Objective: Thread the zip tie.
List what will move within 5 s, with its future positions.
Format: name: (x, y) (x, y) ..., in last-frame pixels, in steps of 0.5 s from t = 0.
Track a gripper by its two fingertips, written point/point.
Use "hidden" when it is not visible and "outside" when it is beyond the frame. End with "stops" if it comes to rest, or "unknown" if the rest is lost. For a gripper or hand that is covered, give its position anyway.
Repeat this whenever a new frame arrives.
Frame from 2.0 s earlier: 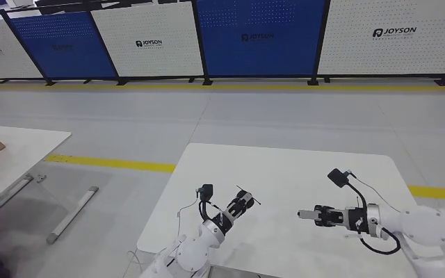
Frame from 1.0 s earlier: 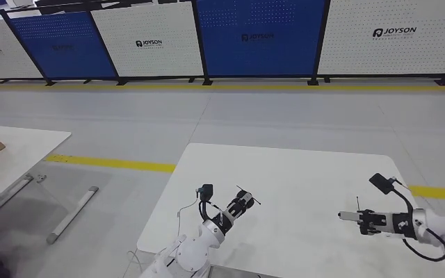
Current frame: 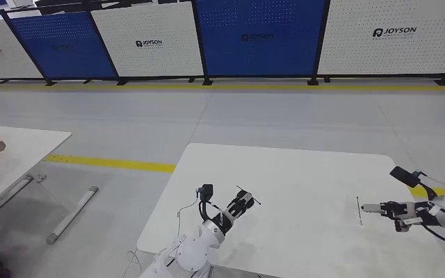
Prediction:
robot's right gripper: (362, 207)/(394, 223) (355, 196)/(389, 207) (345, 196)/(379, 210) (342, 198)/(375, 207) (344, 199)/(379, 211) (348, 203)/(371, 212) (349, 204)/(369, 213) (348, 205)/(368, 214) (349, 207)/(366, 215) (348, 207)/(365, 215) (354, 210)/(359, 212)

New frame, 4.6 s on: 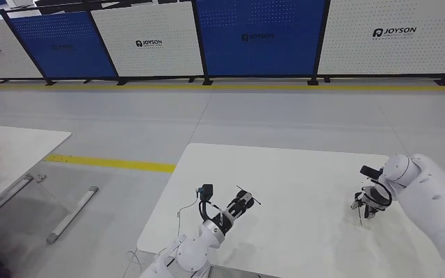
black zip tie: (359, 211) (359, 209) (359, 208) (359, 204) (360, 202) (357, 195) (354, 184) (357, 179) (365, 186) (361, 185) (353, 183)
robot's right gripper: (349, 207)/(365, 215) (356, 211)/(357, 211) (357, 208)/(357, 208) (356, 206)/(356, 206) (358, 202)/(358, 202) (355, 197)/(355, 197) (354, 184)/(354, 184) (355, 173)/(355, 173) (363, 184)/(363, 184) (363, 184)/(363, 184) (348, 180)/(348, 180)

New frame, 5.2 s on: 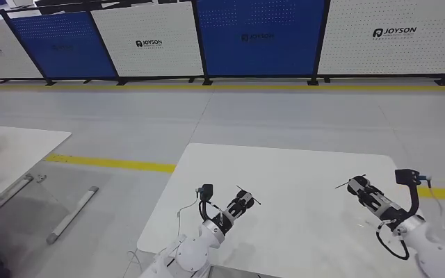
black zip tie: (350, 181) (350, 181) (362, 191) (360, 201) (349, 204) (346, 204) (343, 203) (329, 201) (315, 199) (306, 198) (303, 197)
black zip tie: (249, 195) (249, 195) (249, 195) (249, 195) (249, 195) (259, 195) (268, 195) (265, 188) (262, 181) (265, 185) (265, 185)
robot's left gripper: (251, 192)/(251, 192) (251, 192)/(251, 192) (251, 192)/(251, 192) (251, 192)/(251, 192) (251, 192)/(251, 192) (261, 187)/(261, 187) (271, 194)/(272, 194) (264, 179)/(265, 179) (264, 179)/(265, 179) (265, 180)/(265, 180) (268, 183)/(268, 183)
robot's right gripper: (348, 180)/(348, 180) (348, 180)/(348, 180) (355, 187)/(355, 187) (357, 202)/(357, 202) (344, 202)/(344, 202) (344, 202)/(344, 202) (344, 202)/(344, 202) (317, 201)/(318, 201) (313, 197)/(313, 197) (299, 197)/(299, 197) (301, 196)/(301, 196)

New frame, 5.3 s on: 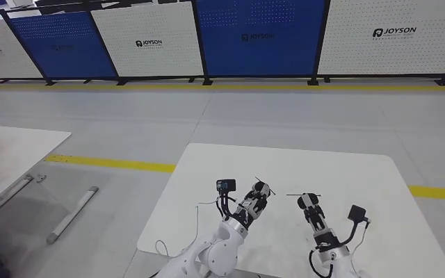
black zip tie: (304, 195) (301, 194) (299, 194) (297, 193) (294, 192) (290, 189) (287, 187) (285, 186) (286, 185) (286, 186) (284, 188)
black zip tie: (265, 186) (263, 183) (261, 182) (260, 181) stops
robot's left gripper: (268, 184)/(268, 184) (265, 181)/(266, 181) (265, 181)/(266, 181) (262, 179)/(262, 179) stops
robot's right gripper: (303, 193)/(303, 193) (300, 192)/(300, 192) (293, 190)/(293, 190) (295, 191)/(295, 191) (293, 189)/(293, 189) (289, 187)/(289, 187) (285, 185)/(285, 185) (286, 184)/(286, 185) (283, 184)/(284, 184) (287, 183)/(287, 183) (284, 186)/(284, 186)

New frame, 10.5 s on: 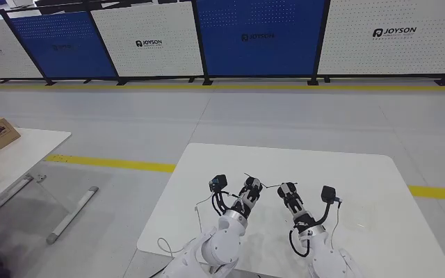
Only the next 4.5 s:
black zip tie: (282, 186) (283, 186) (282, 184) (282, 183) (282, 183) (282, 183) (282, 183) (285, 188) (288, 196) (284, 197)
black zip tie: (256, 181) (256, 181) (256, 181) (256, 181) (254, 181) (253, 181) (254, 183) (254, 187) stops
robot's left gripper: (258, 178)/(258, 178) (258, 178)/(258, 178) (258, 178)/(258, 178) (258, 178)/(258, 178) (255, 179)/(256, 178) (255, 178)/(255, 178) (255, 178)/(255, 178) (256, 188)/(256, 188) stops
robot's right gripper: (281, 183)/(282, 183) (283, 184)/(283, 184) (281, 183)/(281, 183) (281, 181)/(281, 181) (281, 181)/(281, 181) (281, 181)/(281, 181) (281, 181)/(281, 181) (281, 181)/(281, 181) (287, 195)/(287, 195) (283, 196)/(283, 196)

